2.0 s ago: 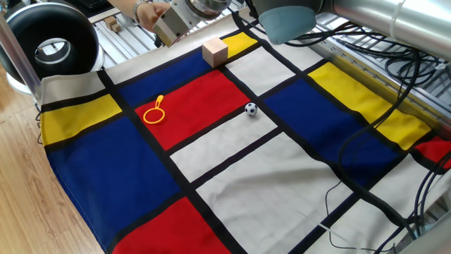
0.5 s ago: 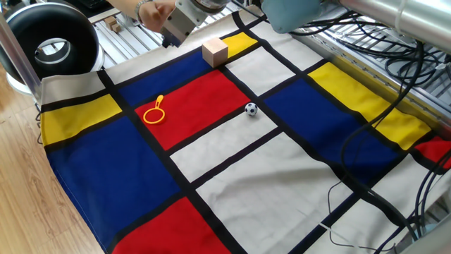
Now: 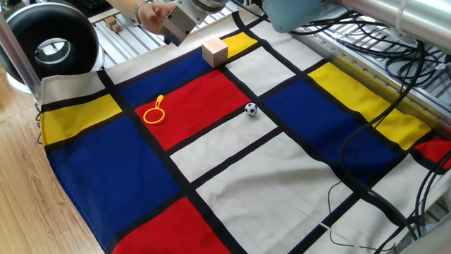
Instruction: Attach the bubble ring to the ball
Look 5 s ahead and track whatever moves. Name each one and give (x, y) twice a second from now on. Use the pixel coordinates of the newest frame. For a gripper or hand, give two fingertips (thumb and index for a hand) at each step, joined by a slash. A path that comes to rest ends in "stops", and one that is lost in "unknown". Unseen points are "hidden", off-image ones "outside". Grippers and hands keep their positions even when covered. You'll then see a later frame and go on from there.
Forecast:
human hand: (175, 6)/(168, 20) (160, 11)/(158, 21) (129, 7)/(125, 18) (125, 4)/(121, 15) outside outside outside outside outside outside outside
gripper: (166, 29)/(177, 17) (165, 30)/(176, 19) (166, 29)/(172, 24) (167, 22)/(172, 18) (165, 28)/(169, 25) (166, 48)/(179, 38) (183, 65)/(196, 55) (192, 65)/(199, 60) (196, 64)/(202, 59) (198, 65)/(204, 61) (212, 71)/(217, 65)

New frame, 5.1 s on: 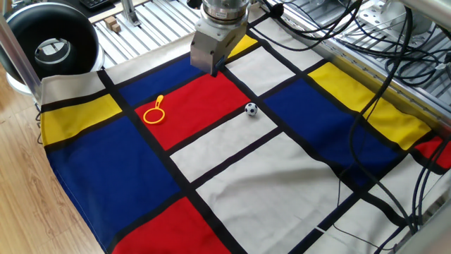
gripper: (214, 72)/(219, 66) (208, 69)/(213, 63) (204, 65)/(210, 59) (207, 68)/(212, 62) (185, 78)/(189, 72) (164, 89)/(166, 83) (173, 100)/(174, 94) (168, 98)/(165, 87) (162, 93)/(160, 87) (157, 94)/(154, 88) (162, 98)/(152, 88)

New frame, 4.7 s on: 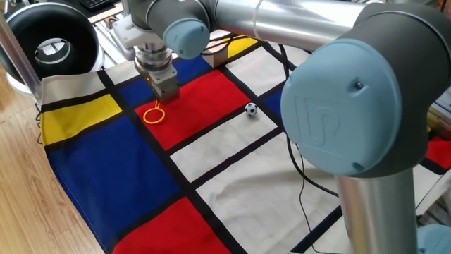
gripper: (158, 96)/(154, 90) (162, 99)/(151, 89) (162, 100)/(151, 91) (158, 96)/(153, 91) (158, 101)/(154, 96) (139, 93)/(138, 91) (146, 89)/(146, 87) (148, 91)/(148, 89) (151, 96)/(151, 94) stops

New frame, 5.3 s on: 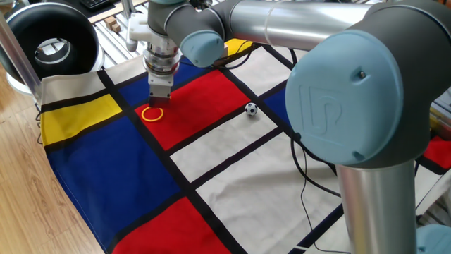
gripper: (156, 97)/(156, 95) (160, 97)/(160, 95) (163, 98)/(163, 96) (168, 99)/(168, 97) (169, 102)/(170, 100) (168, 104)/(168, 102) (170, 107)/(171, 101) (173, 115)/(175, 104) (172, 113)/(173, 108) stops

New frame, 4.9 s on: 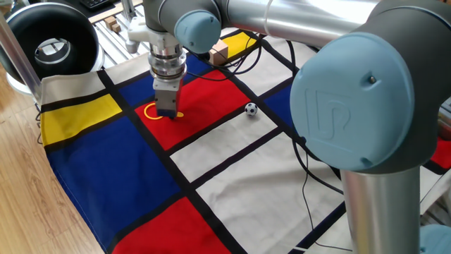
yellow bubble ring: (162, 111) (162, 111) (162, 111) (162, 111) (170, 106) (184, 96) (203, 92) (214, 95) (215, 97) (227, 97) (249, 98)
gripper: (171, 113)/(172, 108) (170, 114)/(172, 108) (170, 114)/(171, 109) (171, 112)/(171, 110) (171, 111)/(171, 109) (180, 102)/(181, 100) (209, 91)/(210, 89) (226, 96)/(227, 94) (223, 97)/(224, 95) (235, 98)/(236, 96) (257, 100)/(258, 99)

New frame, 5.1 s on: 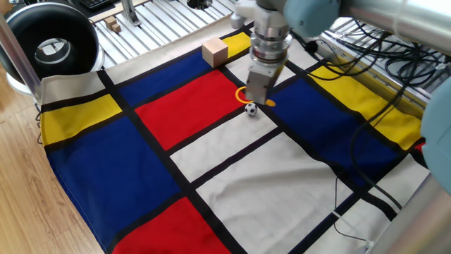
yellow bubble ring: (254, 98) (260, 103) (259, 107) (257, 109) (258, 110) (259, 111) (258, 113) stops
gripper: (263, 100)/(264, 99) (270, 106)/(271, 105) (267, 110)/(269, 108) (267, 112)/(268, 110) (268, 113)/(269, 111) (268, 114)/(269, 113) (267, 115)/(268, 113) (266, 117)/(269, 112) (266, 118)/(268, 112) (266, 115)/(269, 110) (258, 108)/(259, 106)

